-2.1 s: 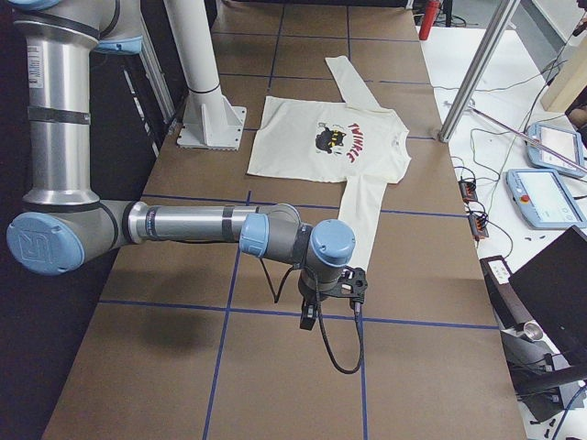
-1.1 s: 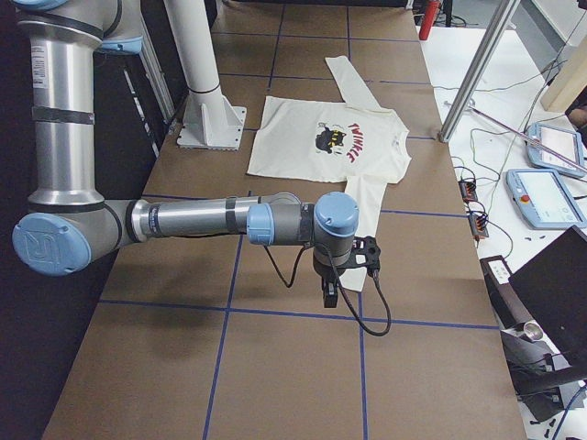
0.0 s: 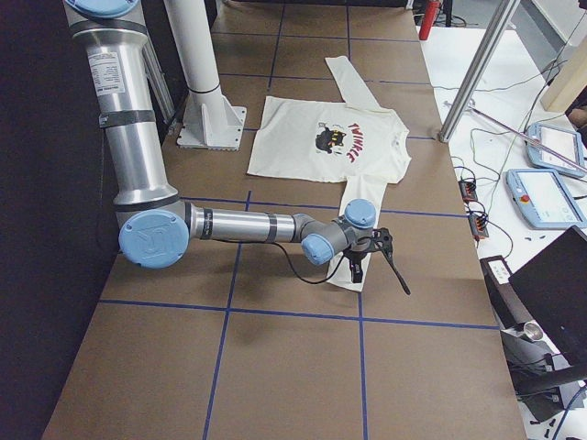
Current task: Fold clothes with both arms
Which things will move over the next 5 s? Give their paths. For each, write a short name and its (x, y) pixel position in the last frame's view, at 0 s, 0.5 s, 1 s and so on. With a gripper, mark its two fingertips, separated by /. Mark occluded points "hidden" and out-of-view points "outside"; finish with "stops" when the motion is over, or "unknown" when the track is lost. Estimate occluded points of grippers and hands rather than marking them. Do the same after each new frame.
robot's right gripper: (350, 254)/(354, 278) (349, 264)/(352, 290) (348, 268)/(350, 293) (346, 270)/(348, 296) (345, 274)/(347, 294) (345, 281)/(345, 281) (349, 257)/(349, 257) (371, 194)/(371, 195) (393, 128)/(393, 128) (374, 93)/(374, 94) (365, 82)/(365, 82)

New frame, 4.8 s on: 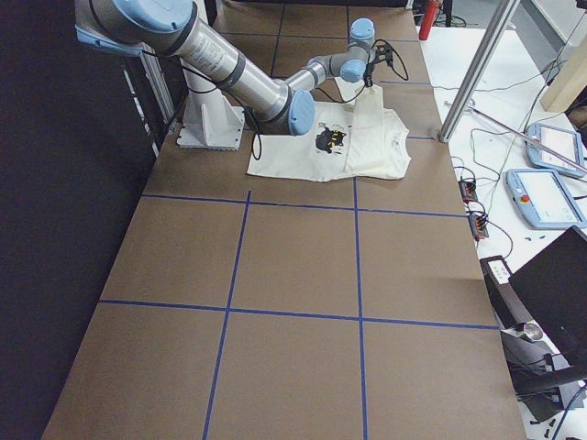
robot's left gripper: outside/(334, 0) outside/(334, 0) outside/(334, 0) outside/(334, 0) outside/(340, 5) (340, 26)/(342, 33) (336, 46)/(339, 54) (337, 50)/(341, 59) (336, 51)/(341, 60) stops
robot's right gripper: (367, 84)/(367, 85) (363, 81)/(363, 82) (354, 79)/(354, 80) (347, 83)/(349, 91) (353, 76)/(353, 94) (366, 120)/(366, 136) (368, 146)/(370, 163) stops

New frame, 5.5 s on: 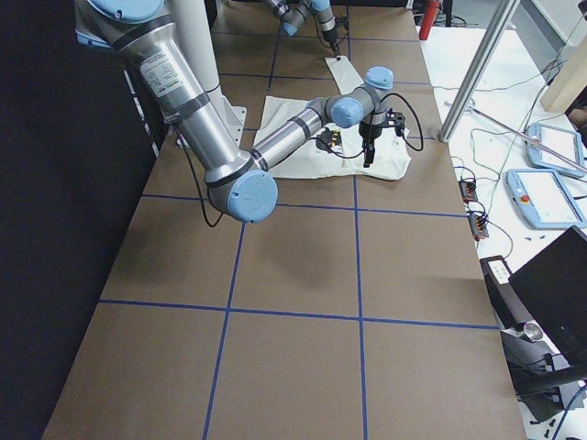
robot's left gripper: (337, 56)/(339, 60) (338, 58)/(338, 59) (337, 60)/(337, 60) (340, 60)/(340, 61) (351, 64)/(352, 64) (363, 64)/(363, 64) (369, 100)/(369, 100) (364, 139)/(368, 139) (350, 142)/(360, 144) (340, 115)/(345, 122) (322, 75)/(322, 83)
robot's right gripper: (364, 148)/(366, 166) (364, 149)/(366, 167) (364, 151)/(366, 169) (364, 152)/(365, 170) (355, 173)/(355, 192) (344, 193)/(345, 213) (343, 196)/(344, 217) (343, 196)/(344, 217) (344, 192)/(345, 212) (335, 172)/(334, 193) (297, 153)/(293, 172)

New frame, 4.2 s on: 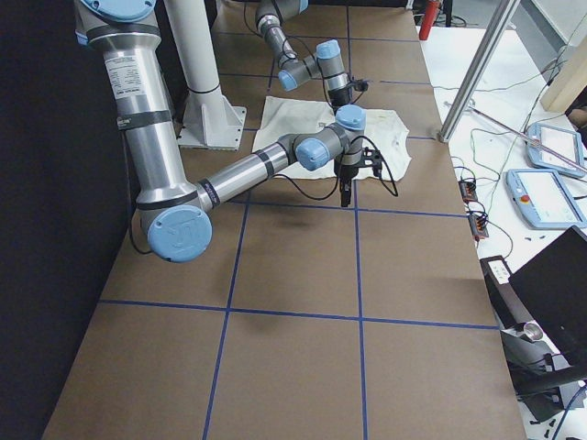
robot's left gripper: (346, 133)/(355, 137) (332, 95)/(334, 103) (315, 62)/(314, 70) (311, 57)/(310, 64) (311, 58)/(310, 64) (311, 58)/(310, 65) (311, 58)/(310, 65) (311, 59)/(309, 65) (311, 59)/(309, 66) (310, 61)/(309, 68) (293, 74)/(296, 82)
robot's right gripper: (343, 186)/(344, 206) (319, 160)/(317, 180) (277, 154)/(272, 172) (254, 165)/(247, 182) (253, 162)/(247, 179) (253, 165)/(248, 178) (252, 168)/(249, 174) (254, 169)/(252, 175) (255, 170)/(253, 174) (256, 169)/(256, 169) (262, 162)/(262, 163)

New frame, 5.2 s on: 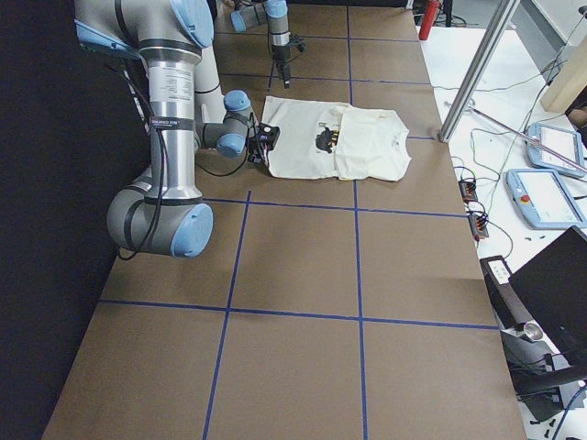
cream long-sleeve printed shirt: (332, 140) (332, 140) (333, 140) (333, 140) (333, 140) (333, 140) (332, 140) (331, 139) (323, 137) (309, 134) (302, 132)
robot's left gripper: (284, 80)/(288, 88) (270, 91)/(276, 99) (270, 94)/(275, 103) (270, 95)/(275, 102) (271, 97)/(274, 101) (270, 98)/(271, 101) (270, 98)/(271, 99) (269, 95)/(269, 95) (261, 82)/(261, 83) (245, 70)/(245, 70) (244, 62)/(244, 63)
robot's right gripper: (263, 161)/(263, 161) (265, 158)/(265, 159) (266, 157)/(266, 158) (268, 157)/(268, 158) (268, 157)/(268, 157) (268, 157)/(268, 158) (269, 157)/(268, 157) (269, 156)/(269, 156) (261, 156)/(261, 157) (234, 146)/(234, 147) (226, 137)/(226, 138)

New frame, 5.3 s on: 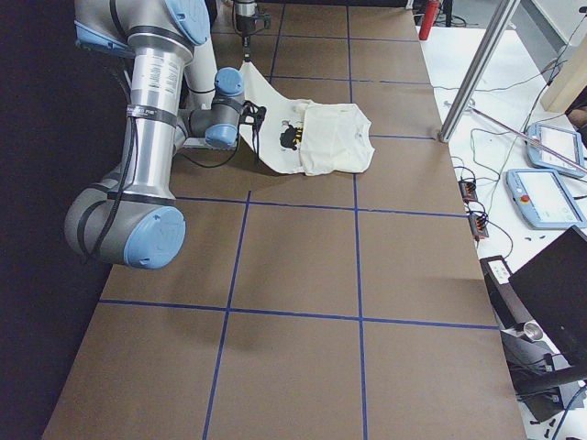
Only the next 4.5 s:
cream long-sleeve printed shirt: (304, 132) (315, 134) (325, 133) (334, 130) (340, 134) stops
robot's left gripper: (249, 62)/(249, 62) (274, 57)/(274, 57) (310, 53)/(310, 53) (341, 63)/(341, 63) (358, 79)/(358, 80) (362, 82)/(362, 82) (361, 80)/(364, 85) (361, 73)/(367, 83) (360, 69)/(366, 78) (360, 69)/(366, 78)
robot's right gripper: (238, 131)/(238, 132) (273, 132)/(273, 133) (319, 134)/(319, 135) (365, 144)/(365, 145) (385, 156)/(385, 157) (381, 158)/(381, 158) (378, 158)/(377, 162) (363, 145)/(358, 164) (323, 156)/(319, 176) (323, 160)/(320, 177)

